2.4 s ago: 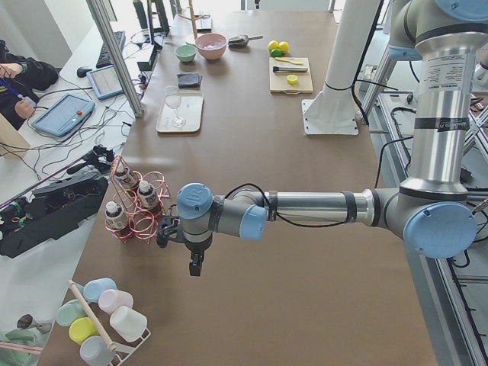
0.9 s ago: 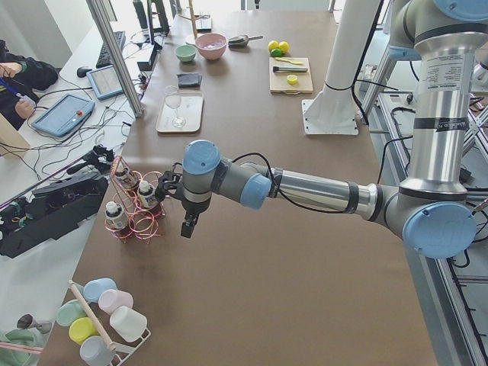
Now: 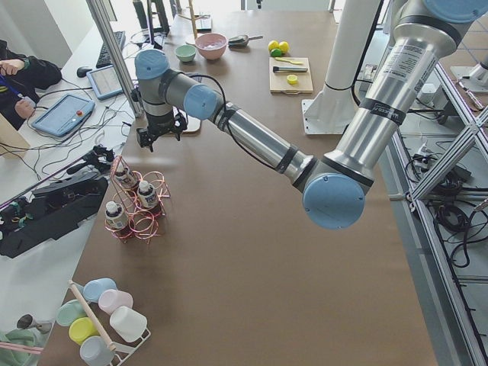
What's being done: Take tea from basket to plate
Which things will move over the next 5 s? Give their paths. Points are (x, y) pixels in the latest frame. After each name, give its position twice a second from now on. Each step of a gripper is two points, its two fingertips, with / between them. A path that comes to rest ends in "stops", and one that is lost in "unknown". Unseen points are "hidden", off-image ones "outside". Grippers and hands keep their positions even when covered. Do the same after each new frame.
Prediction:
copper wire bottle basket: (137, 203) (137, 203) (137, 203) (137, 203) (137, 203) (137, 203) (138, 202) (138, 201) (153, 189) (167, 176) (182, 164)
tea bottle with white cap: (127, 180) (127, 180) (127, 180) (127, 180) (127, 180) (126, 180) (124, 181) (122, 182) (138, 168) (154, 154) (169, 141)
tea bottle with white cap: (117, 219) (117, 219) (117, 219) (117, 219) (117, 219) (119, 219) (121, 219) (124, 219) (136, 206) (148, 193) (161, 179)
tea bottle with white cap: (149, 198) (149, 198) (149, 198) (149, 198) (149, 198) (150, 197) (150, 194) (150, 191) (163, 180) (176, 169) (189, 158)
robot's left gripper: (153, 152)/(178, 142) (124, 149)/(154, 143) (105, 152)/(135, 146) (99, 160)/(128, 155) (100, 166)/(128, 162) (107, 168)/(131, 164) (109, 171)/(123, 169) (109, 167)/(116, 166) (102, 155)/(110, 155) (131, 140)/(139, 141) (161, 114)/(168, 115)

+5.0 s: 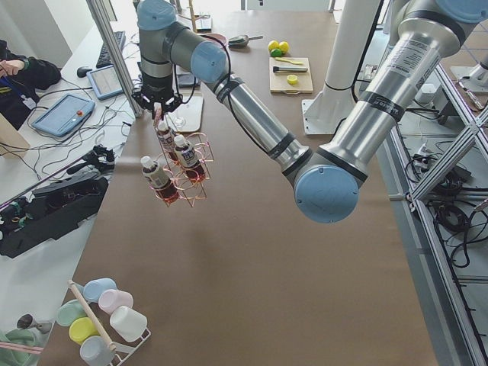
copper wire bottle basket: (181, 165) (196, 153) (212, 142) (229, 127) (249, 105) (260, 94) (257, 96) (255, 98) (256, 101) stops
tea bottle with white cap: (169, 141) (182, 132) (195, 123) (211, 111) (234, 89) (247, 78) (245, 80) (244, 82) (244, 85) stops
tea bottle with white cap: (159, 180) (179, 168) (199, 156) (218, 140) (239, 116) (250, 103) (247, 105) (245, 107) (246, 110) stops
tea bottle with white cap: (188, 159) (203, 147) (218, 135) (235, 120) (256, 99) (267, 87) (264, 90) (262, 93) (263, 95) stops
robot's left gripper: (159, 116)/(166, 117) (179, 104)/(186, 104) (202, 101)/(208, 100) (227, 79)/(232, 78) (249, 58)/(254, 57) (255, 53)/(260, 53) (252, 56)/(257, 56) (250, 60)/(255, 60) (250, 61)/(254, 61) (249, 65)/(254, 64) (249, 66)/(254, 66)

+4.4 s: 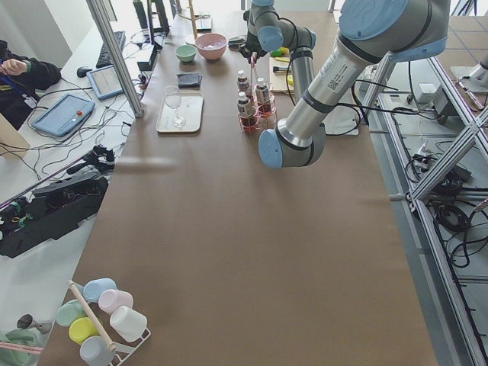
tea bottle with white cap: (244, 88) (245, 88) (245, 88) (245, 88) (245, 88) (245, 88) (245, 88) (245, 88) (241, 87) (236, 78) (228, 65)
robot's right gripper: (265, 8)/(266, 1) (265, 8)/(266, 2) (259, 10)/(262, 5) (249, 18)/(255, 14) (235, 39)/(244, 34) (227, 62)/(238, 55) (232, 76)/(242, 68) (239, 81)/(247, 74) (240, 79)/(244, 75) (235, 68)/(239, 65) (225, 46)/(230, 44)

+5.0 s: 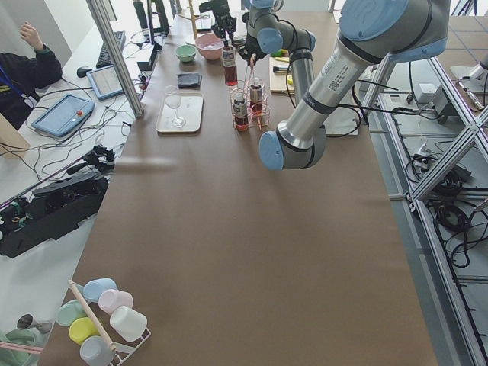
copper wire bottle basket: (250, 102) (250, 100) (251, 98) (232, 114) (209, 132) (186, 151) (155, 176) (148, 180) (141, 184) (143, 186) (143, 189)
tea bottle with white cap: (230, 65) (210, 69) (191, 74) (186, 78) (185, 82) (183, 86) stops
tea bottle with white cap: (240, 111) (240, 110) (240, 108) (220, 125) (197, 146) (173, 167) (137, 196) (128, 197) (118, 198) (121, 202) (122, 205)
tea bottle with white cap: (256, 96) (257, 95) (258, 93) (239, 109) (217, 127) (194, 145) (163, 171) (156, 175) (148, 178) (151, 181) (151, 184)
robot's left gripper: (248, 66)/(253, 66) (248, 66)/(253, 66) (247, 62)/(252, 62) (243, 60)/(248, 60) (221, 72)/(227, 72) (175, 101)/(182, 101) (127, 139)/(135, 139) (117, 144)/(124, 145) (114, 146)/(122, 148) (113, 151)/(120, 153) (112, 154)/(119, 155)
robot's right gripper: (226, 47)/(231, 45) (206, 44)/(211, 42) (186, 59)/(191, 56) (182, 65)/(187, 62) (181, 73)/(185, 71) (182, 77)/(186, 74) (178, 76)/(187, 69) (183, 65)/(193, 58) (200, 55)/(208, 48) (222, 50)/(225, 42) (235, 38)/(236, 30)

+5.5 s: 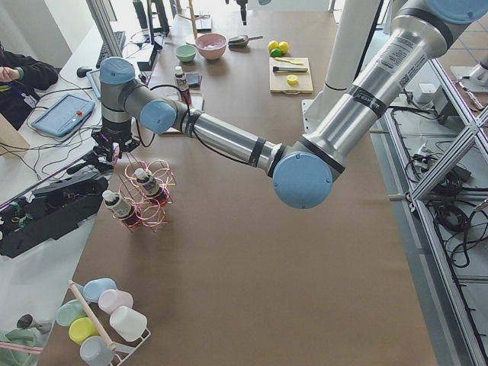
robot's left gripper: (113, 157)/(120, 158) (113, 160)/(120, 161) (111, 160)/(121, 162) (102, 158)/(129, 164) (105, 157)/(134, 163) (143, 186)/(171, 178) (164, 244)/(179, 218) (204, 251)/(204, 221) (215, 250)/(213, 222) (219, 249)/(217, 223) (231, 267)/(228, 239)
robot's right gripper: (244, 26)/(244, 18) (248, 18)/(247, 10) (247, 17)/(247, 9) (247, 15)/(246, 7) (244, 11)/(244, 4) (244, 11)/(243, 3) (245, 9)/(244, 1) stops

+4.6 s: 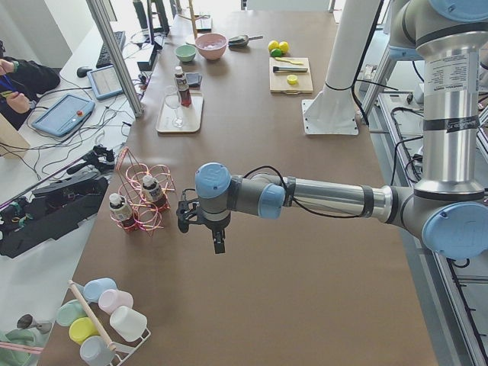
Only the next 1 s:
robot's left gripper: (220, 250)/(218, 224) (231, 269)/(228, 241) (233, 275)/(230, 246)

